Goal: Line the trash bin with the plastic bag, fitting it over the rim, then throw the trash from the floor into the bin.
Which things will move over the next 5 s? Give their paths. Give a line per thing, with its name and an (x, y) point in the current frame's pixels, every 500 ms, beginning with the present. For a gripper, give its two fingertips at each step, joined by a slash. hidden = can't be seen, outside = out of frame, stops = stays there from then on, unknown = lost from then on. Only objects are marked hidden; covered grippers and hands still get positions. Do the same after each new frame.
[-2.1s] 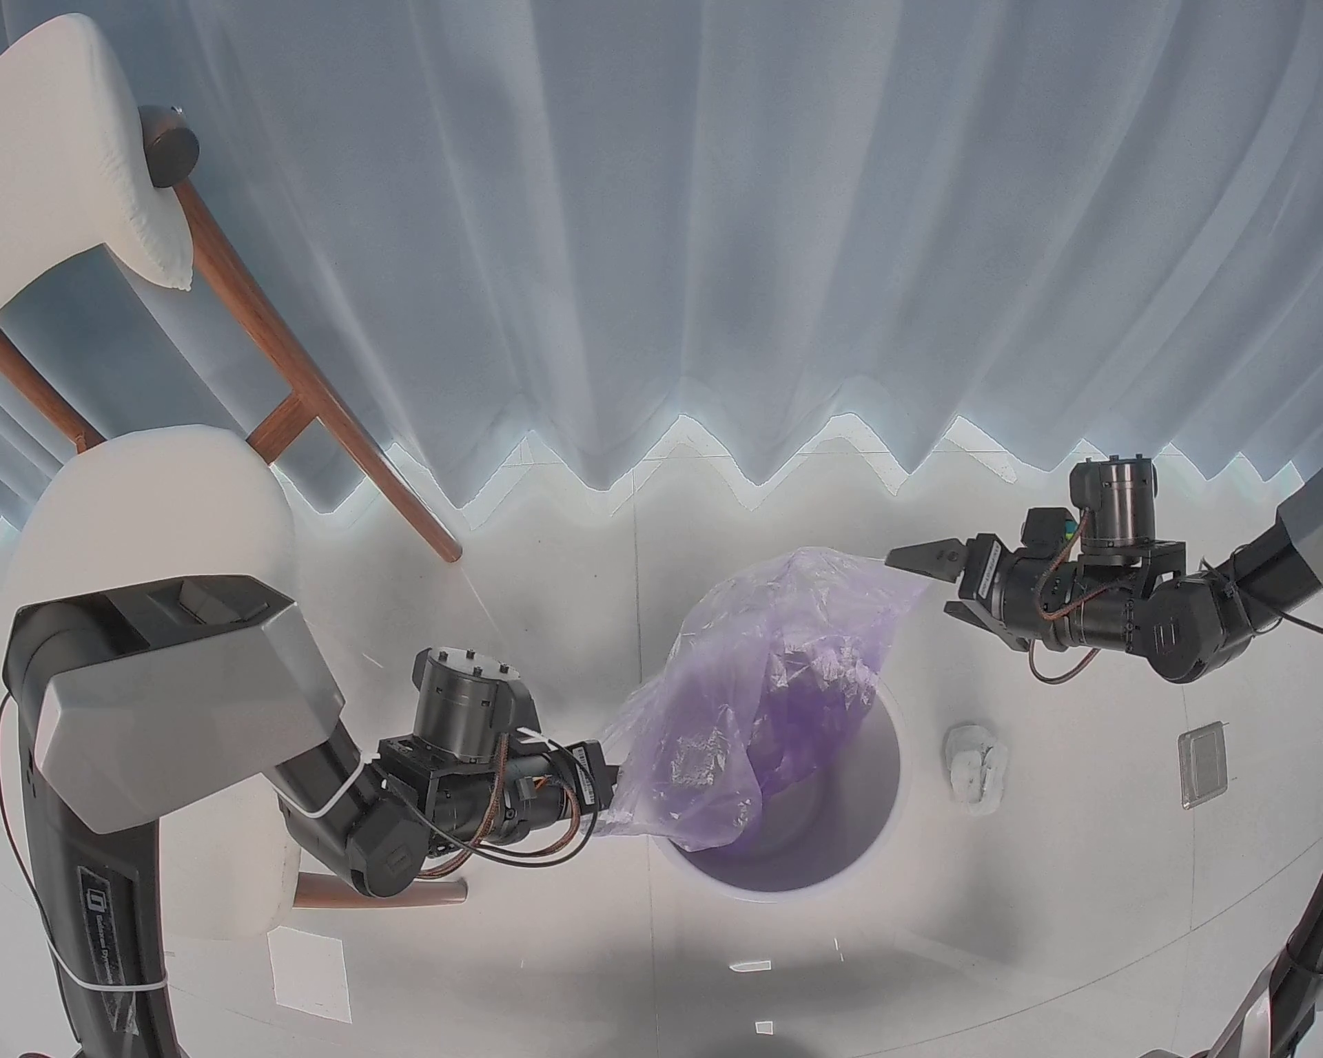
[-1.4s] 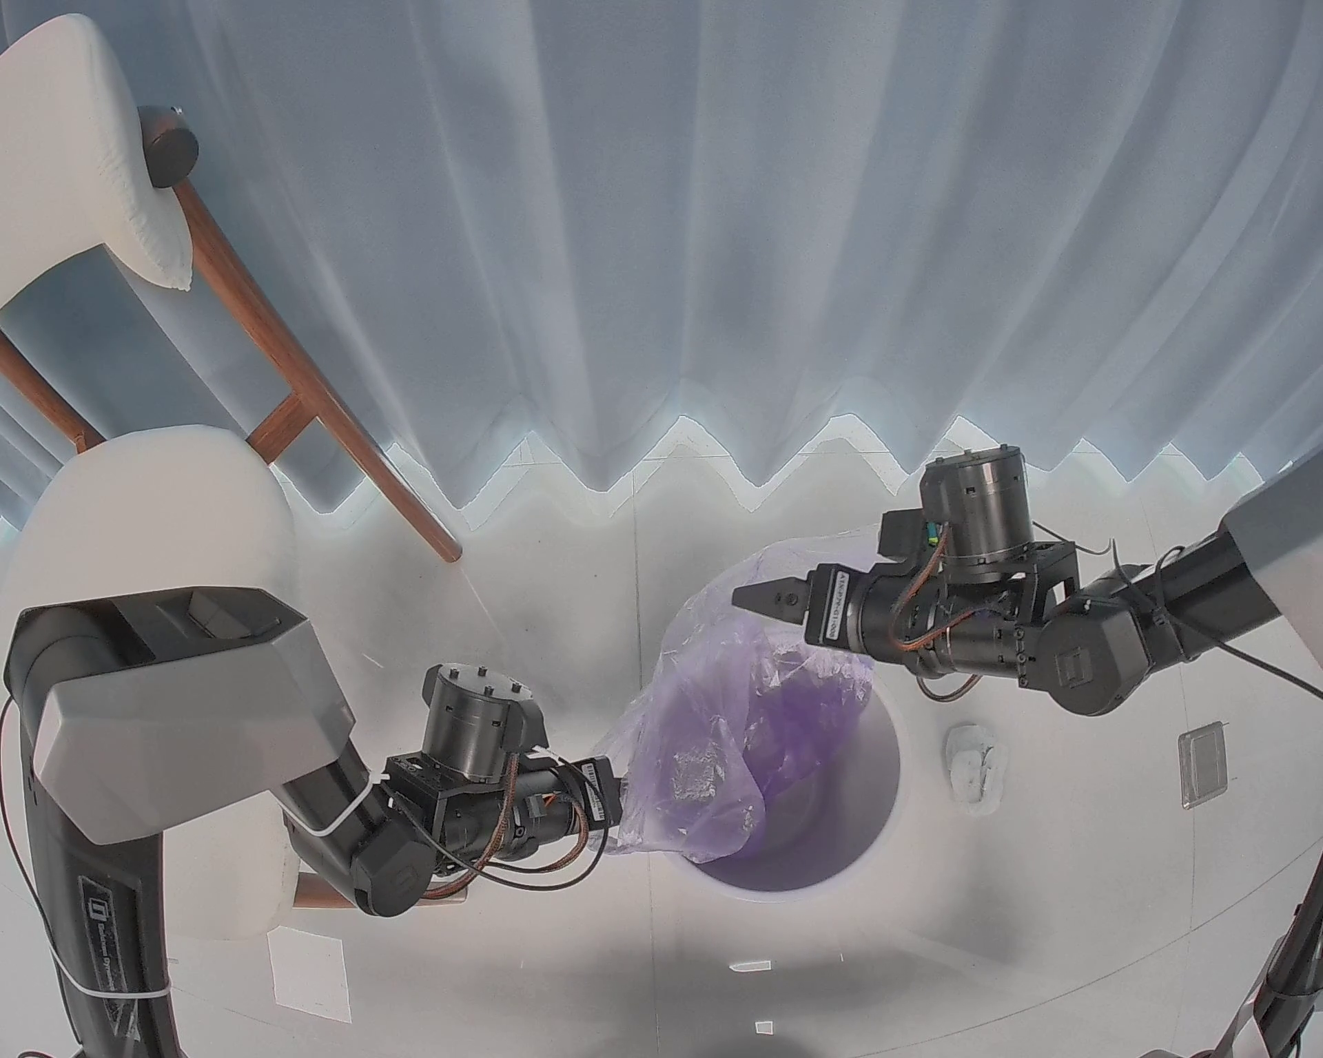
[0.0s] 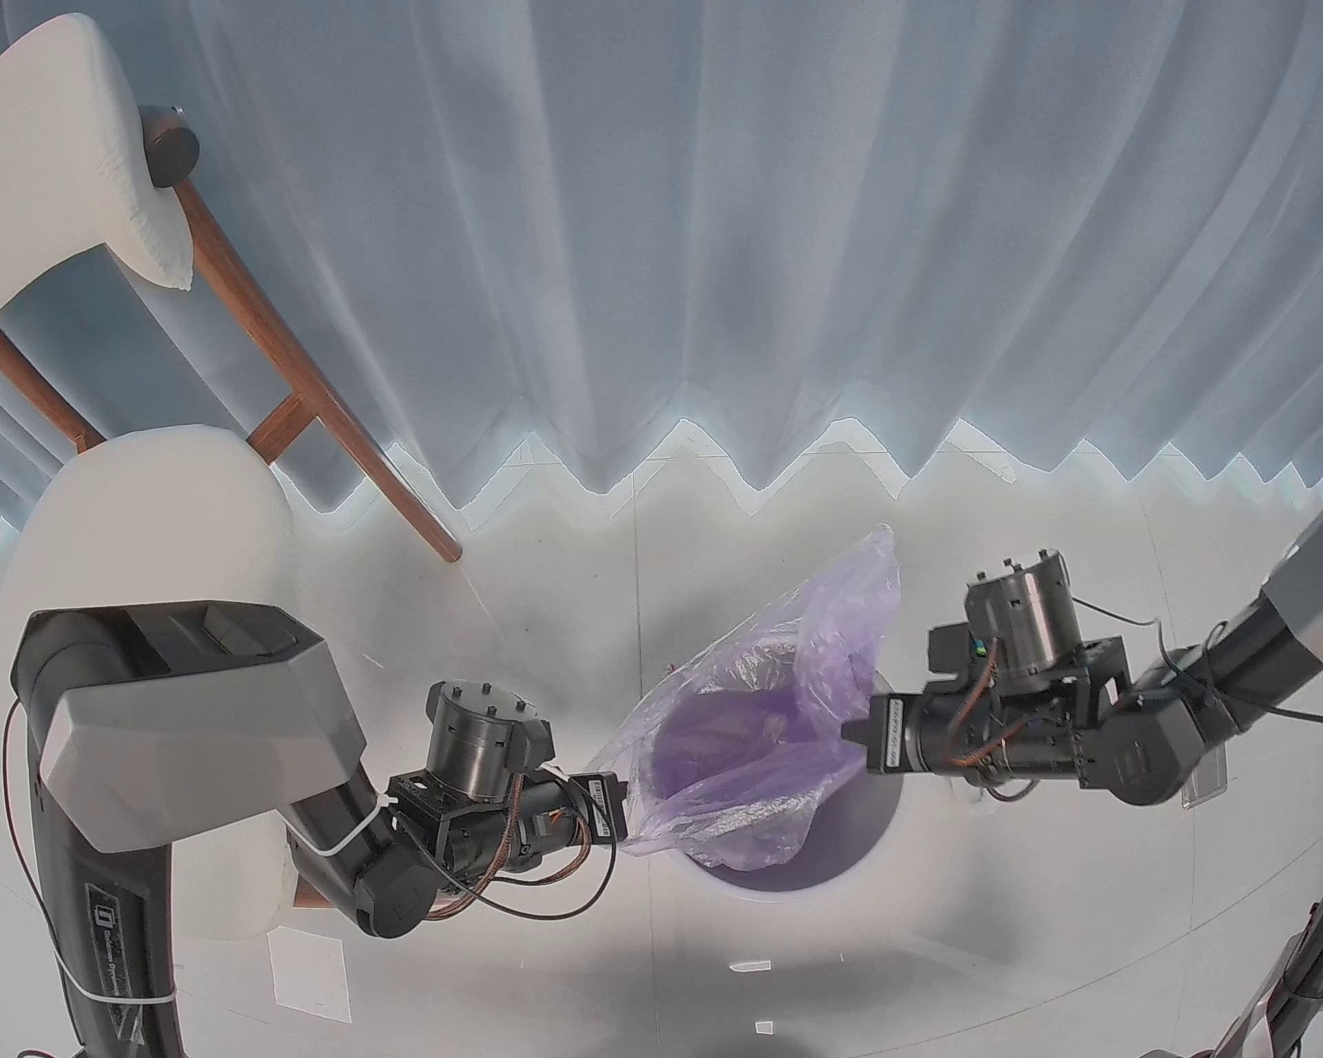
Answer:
purple plastic bag: (763, 727) (760, 695) (761, 670) (771, 672) (779, 676) (783, 670) (785, 666) (781, 667) (787, 678) (791, 719) (790, 748)
white crumpled trash: (974, 767) (971, 734) (967, 709) (965, 701) (965, 701) (965, 701) (965, 701) (965, 701) (965, 709) (970, 742) (974, 765)
robot's left gripper: (621, 791)/(626, 791) (615, 775)/(620, 775) (607, 742)/(611, 743) (621, 774)/(626, 774) (648, 797)/(652, 799) (626, 771)/(631, 773) (616, 745)/(622, 746) (575, 765)/(668, 796) (589, 720)/(684, 768) (621, 663)/(722, 722) (670, 648)/(763, 716)
robot's right gripper: (847, 740)/(852, 740) (874, 748)/(878, 748) (874, 736)/(879, 736) (917, 766)/(922, 766) (924, 785)/(928, 785) (933, 782)/(938, 783) (912, 762)/(957, 766) (911, 801)/(982, 792) (915, 738)/(985, 728) (919, 674)/(989, 673) (923, 671)/(993, 671)

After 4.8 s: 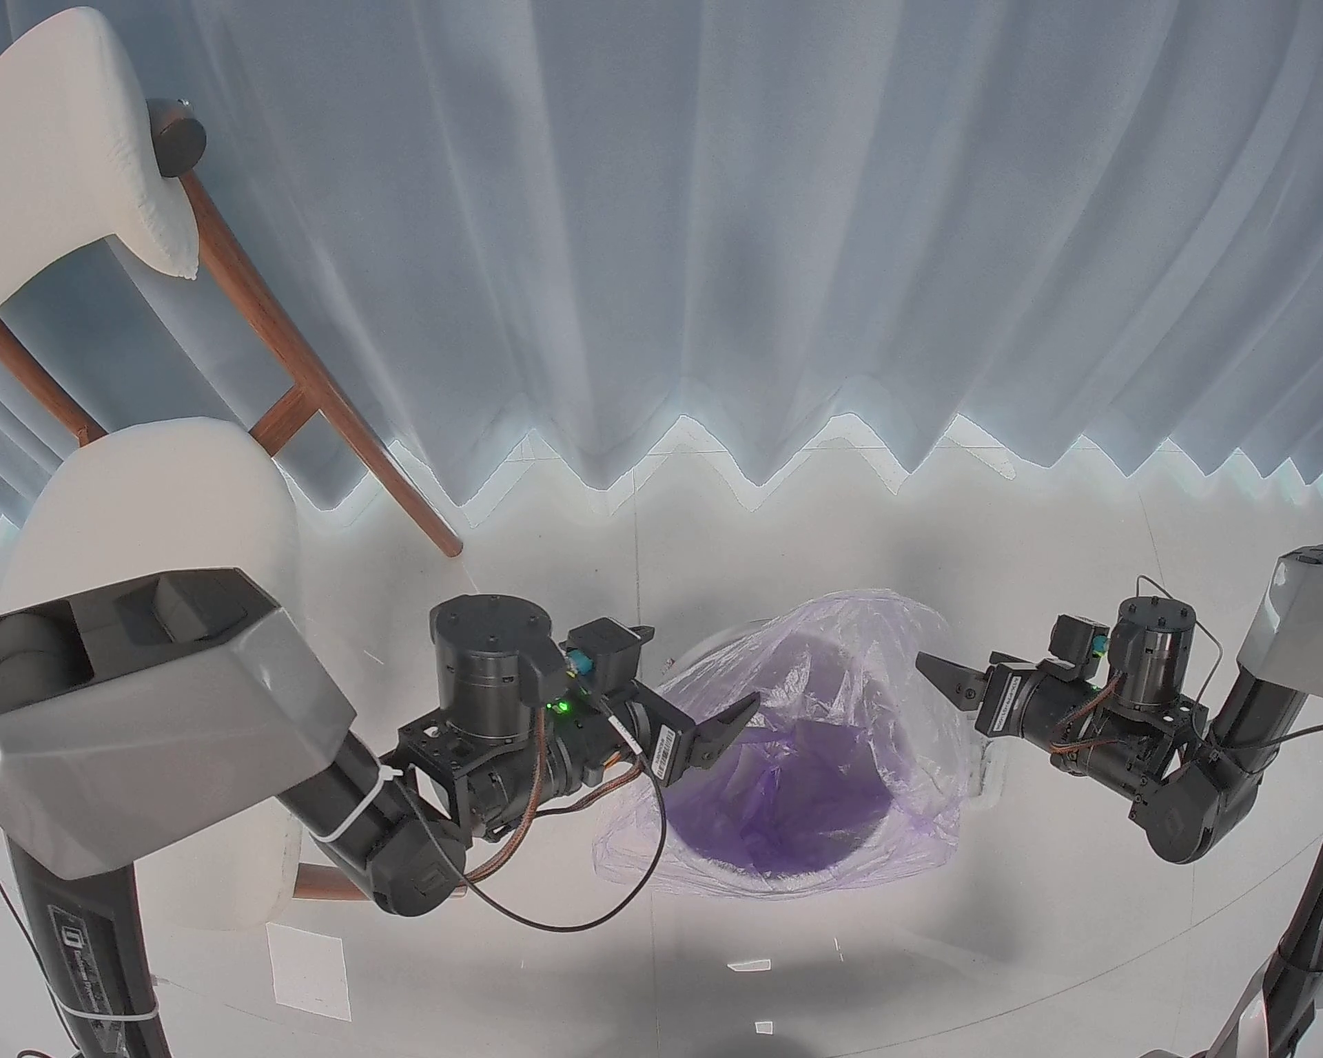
robot's left gripper: (653, 637)/(752, 701) (689, 666)/(762, 718) (706, 654)/(710, 657) (680, 612)/(684, 615) (655, 615)/(660, 618) (636, 626)/(640, 628) (615, 642)/(619, 642) (613, 657)/(617, 656) (604, 682)/(608, 681) (564, 705)/(647, 689) (527, 750)/(615, 737)
robot's right gripper: (921, 667)/(991, 667) (918, 700)/(989, 697) (916, 706)/(987, 702) (939, 657)/(947, 657) (918, 609)/(922, 609) (899, 623)/(903, 623) (900, 644)/(903, 645) (905, 669)/(908, 672) (902, 646)/(951, 685) (942, 693)/(990, 735) (956, 729)/(1005, 770)

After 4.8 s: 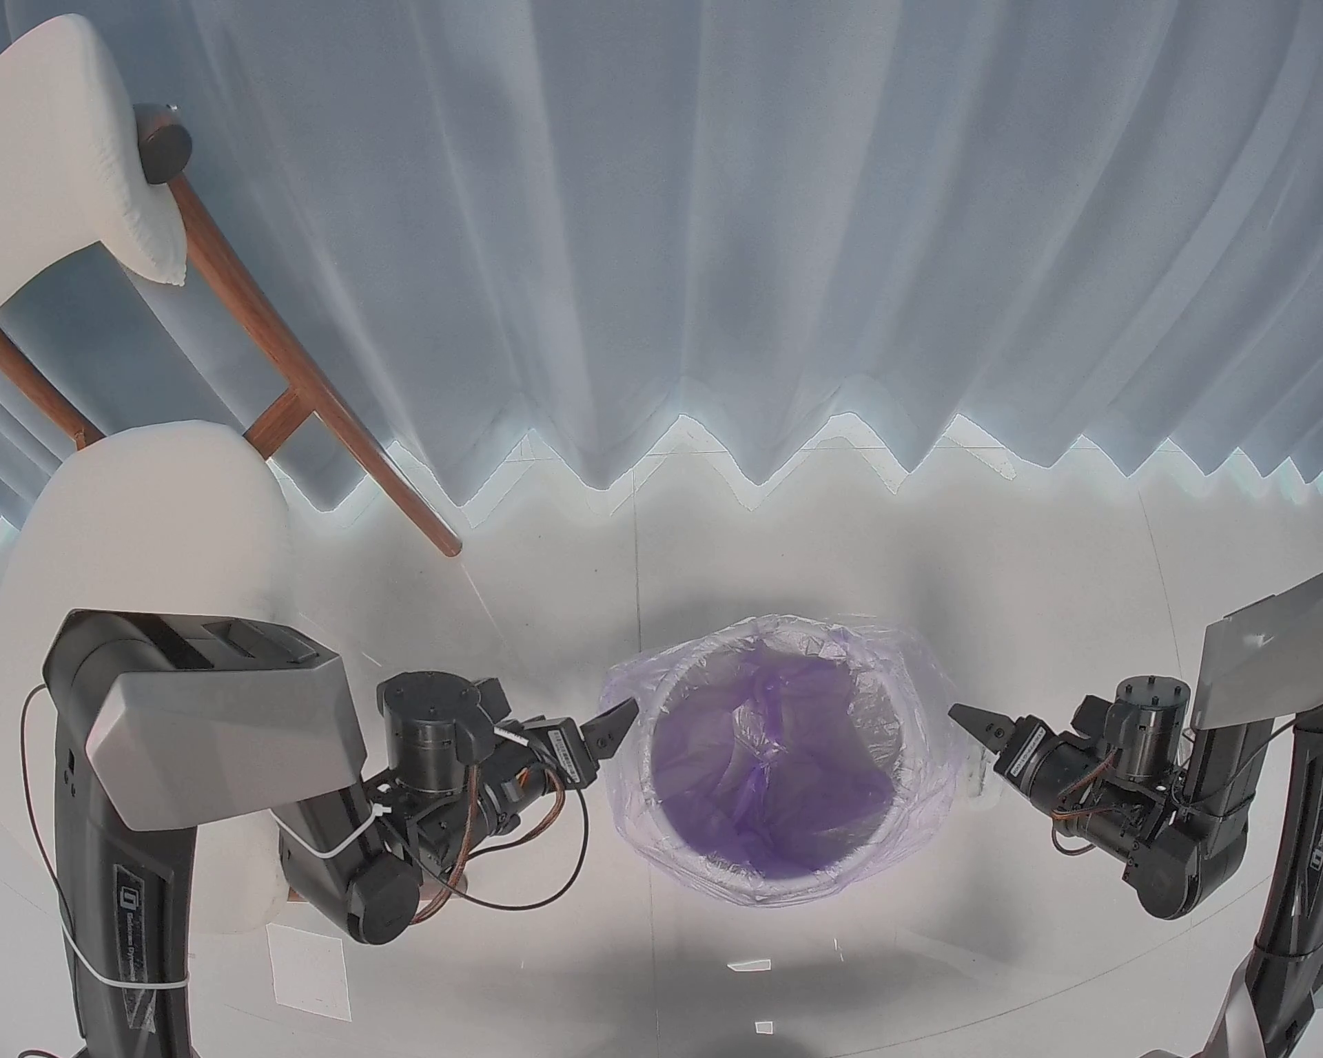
purple plastic bag: (781, 756) (780, 757) (778, 758) (779, 760) (771, 757) (767, 756) (767, 756) (767, 756) (766, 727) (765, 671) (765, 655)
white crumpled trash: (974, 765) (974, 765) (974, 765) (974, 765) (974, 765) (974, 765) (974, 765) (974, 765) (973, 741) (971, 699) (970, 689)
robot's left gripper: (544, 724)/(630, 710) (529, 772)/(617, 761) (573, 788)/(584, 787) (589, 805)/(594, 805) (576, 808)/(581, 809) (560, 806)/(579, 813) (521, 793)/(619, 835) (485, 814)/(598, 876) (474, 788)/(595, 860) (418, 742)/(538, 800) (347, 677)/(461, 736)
robot's right gripper: (952, 720)/(1001, 762) (953, 746)/(1005, 786) (958, 779)/(982, 795) (960, 802)/(963, 804) (936, 789)/(939, 791) (929, 785)/(935, 788) (928, 775)/(988, 803) (1007, 761)/(1062, 793) (1051, 751)/(1108, 763) (990, 716)/(1054, 726) (952, 689)/(1020, 695)

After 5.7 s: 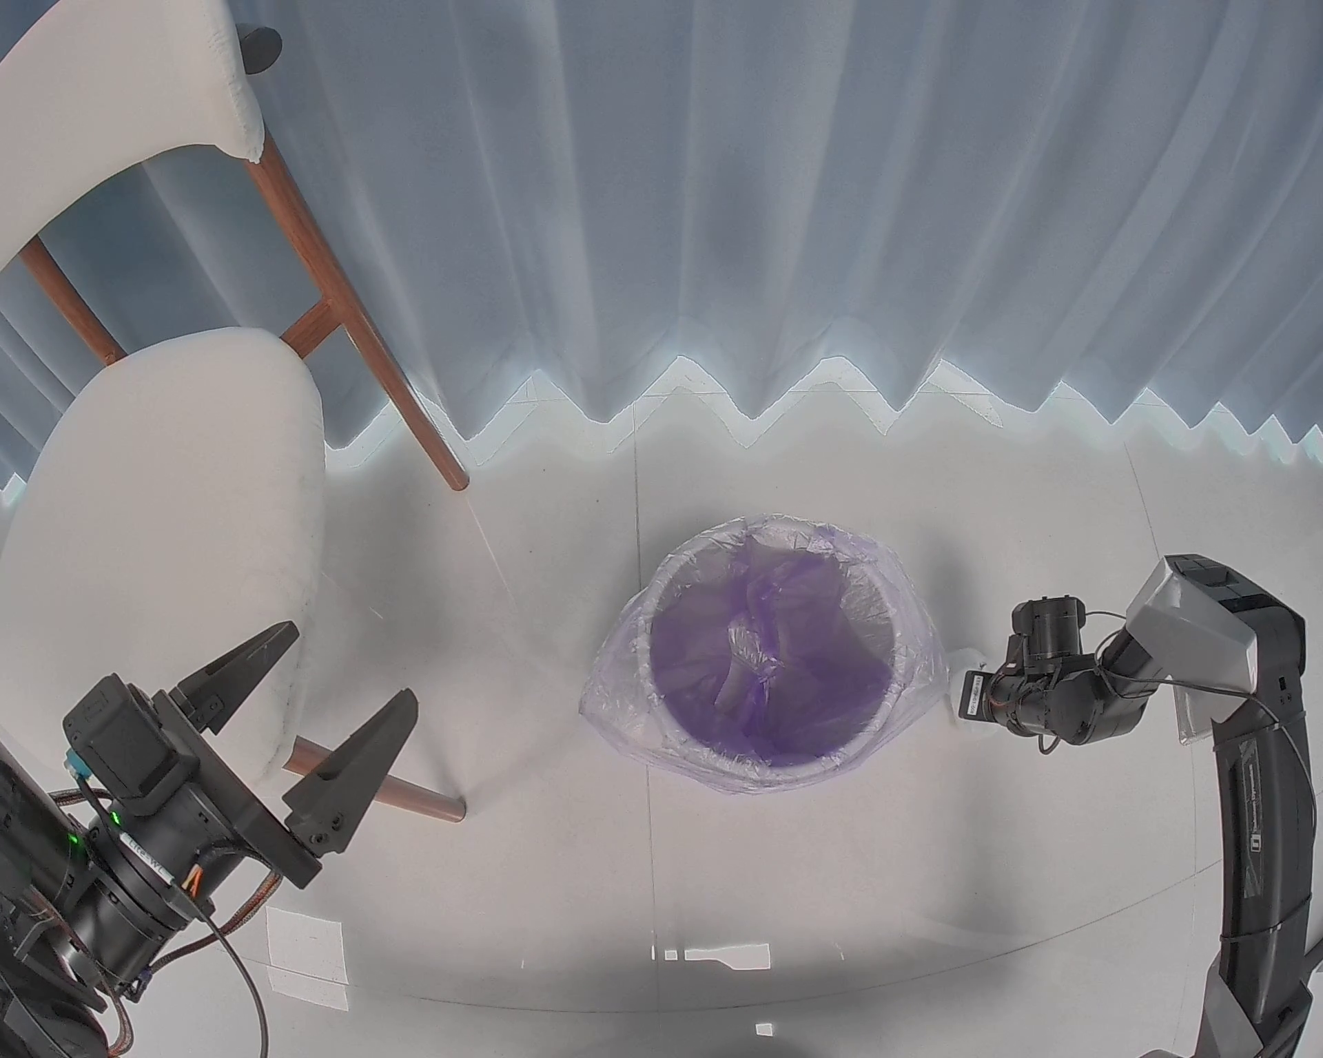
white crumpled trash: (972, 690) (1010, 688) (1048, 635) (982, 616) (861, 600) (797, 632) (792, 638) (779, 668) (770, 685) stops
robot's left gripper: (294, 634)/(407, 704) (257, 614)/(369, 675) (196, 586)/(303, 632) (142, 564)/(244, 598) (115, 554)/(217, 587) (104, 557)/(207, 593) (99, 556)/(200, 590) (101, 561)/(203, 595) (59, 549)/(156, 573) (10, 567)/(99, 589) (45, 792)/(143, 852)
robot's right gripper: (970, 699)/(976, 700) (1009, 713)/(1015, 714) (1066, 647)/(1072, 648) (993, 650)/(999, 647) (857, 628)/(864, 625) (806, 670)/(814, 666) (801, 665)/(808, 662) (791, 675)/(821, 664) (817, 616)/(904, 594) (1015, 531)/(1093, 523) (1152, 508)/(1219, 508)

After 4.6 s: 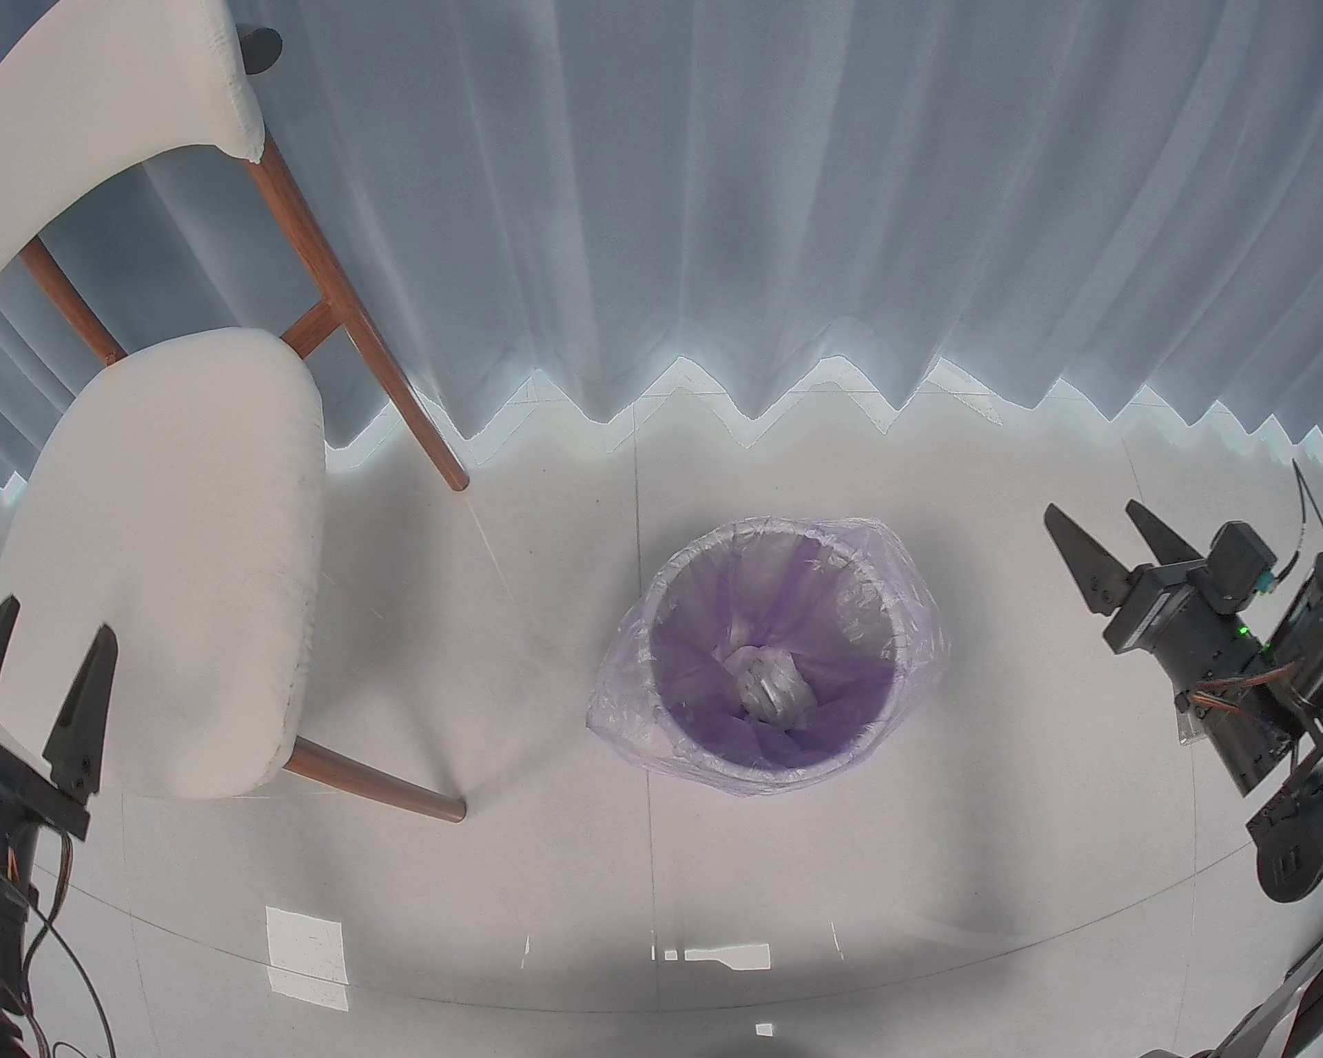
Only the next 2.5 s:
robot's left gripper: (18, 607)/(108, 637) (50, 822)/(149, 885) (75, 880)/(176, 944) (81, 889)/(179, 949) (55, 886)/(145, 922) (49, 890)/(136, 918)
robot's right gripper: (1050, 522)/(1126, 517) (1176, 515)/(1242, 513) (1237, 700)/(1299, 665) (1223, 893)/(1291, 841) (1240, 894)/(1304, 843) (1235, 900)/(1301, 847)

